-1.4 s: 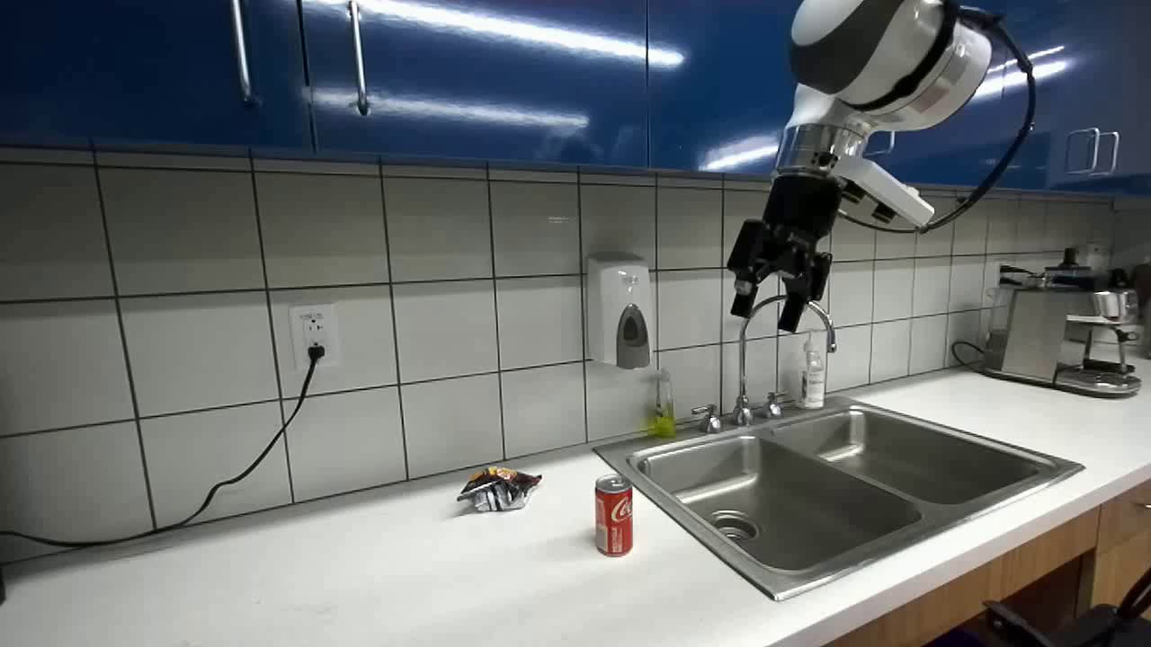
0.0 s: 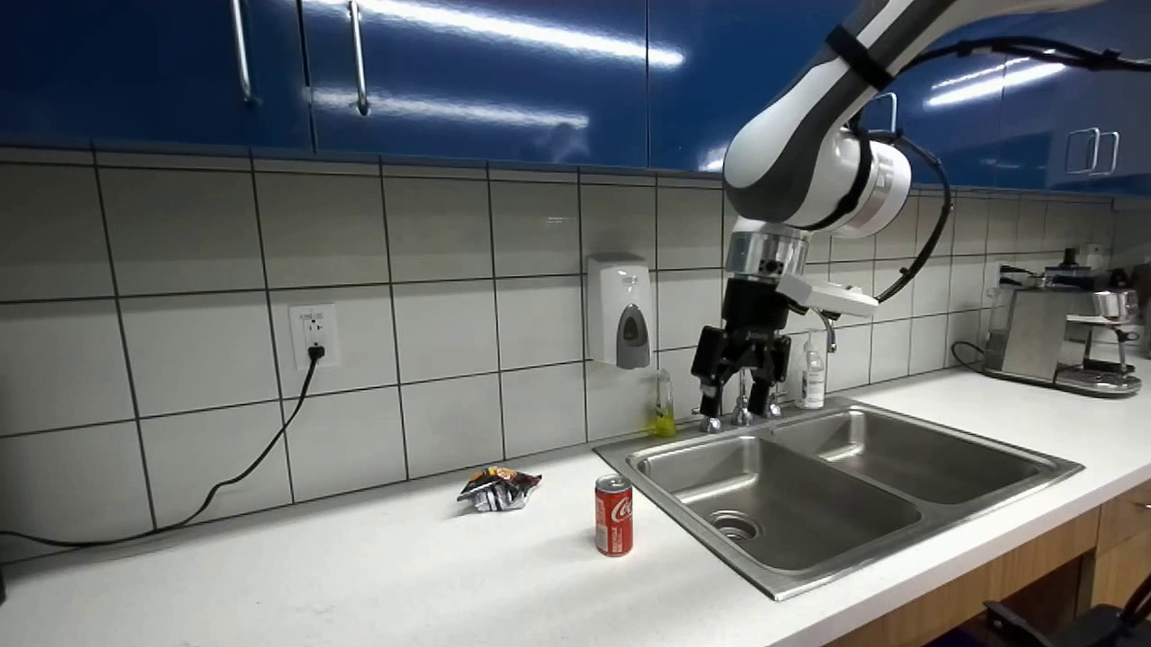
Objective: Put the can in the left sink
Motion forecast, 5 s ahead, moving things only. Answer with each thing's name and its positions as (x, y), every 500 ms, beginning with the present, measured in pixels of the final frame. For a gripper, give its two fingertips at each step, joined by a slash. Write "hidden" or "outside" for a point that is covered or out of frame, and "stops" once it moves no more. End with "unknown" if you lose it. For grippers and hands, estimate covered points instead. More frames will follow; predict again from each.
red Coca-Cola can: (613, 516) (613, 516) (613, 516) (613, 516) (613, 516) (613, 516) (613, 516) (614, 516) (615, 516) (617, 512) (613, 482)
gripper: (752, 411)/(712, 415) (712, 444)/(673, 456) (671, 462)/(631, 475) (651, 474)/(612, 488) (644, 478)/(607, 494) (637, 481)/(602, 499) (632, 483)/(599, 503) (628, 487)/(596, 508) (624, 493)/(599, 509) (623, 495)/(601, 509) (621, 466)/(597, 477)

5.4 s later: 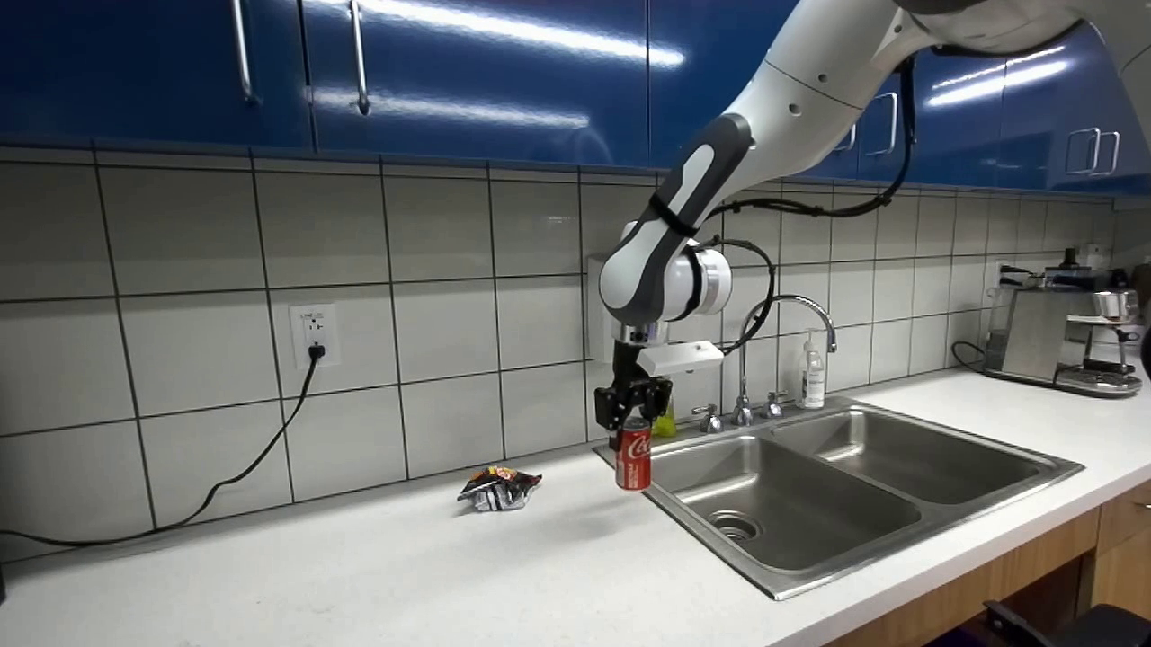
red Coca-Cola can: (633, 453) (681, 447) (725, 440) (760, 438) (794, 441) (811, 474) (810, 492) (810, 510) (807, 526) (802, 534) (800, 538)
gripper: (642, 440)/(616, 449) (690, 434)/(664, 441) (736, 428)/(708, 433) (774, 423)/(744, 424) (808, 429)/(777, 429) (826, 463)/(794, 464) (827, 488)/(795, 488) (822, 499)/(790, 500) (819, 516)/(788, 516) (815, 527)/(784, 528) (813, 530)/(782, 531)

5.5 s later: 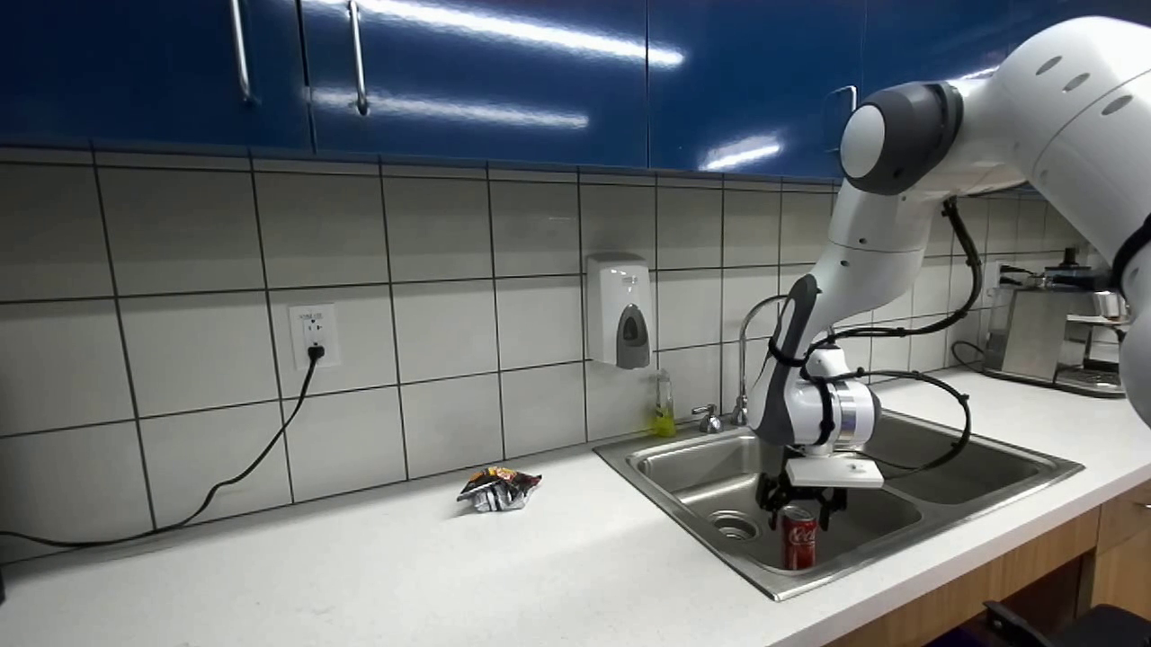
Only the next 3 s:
gripper: (820, 526)/(775, 527) (817, 514)/(771, 515) (806, 482)/(762, 483) (795, 454)/(751, 455) (800, 447)/(757, 450) (813, 439)/(769, 444) (848, 437)/(802, 441)

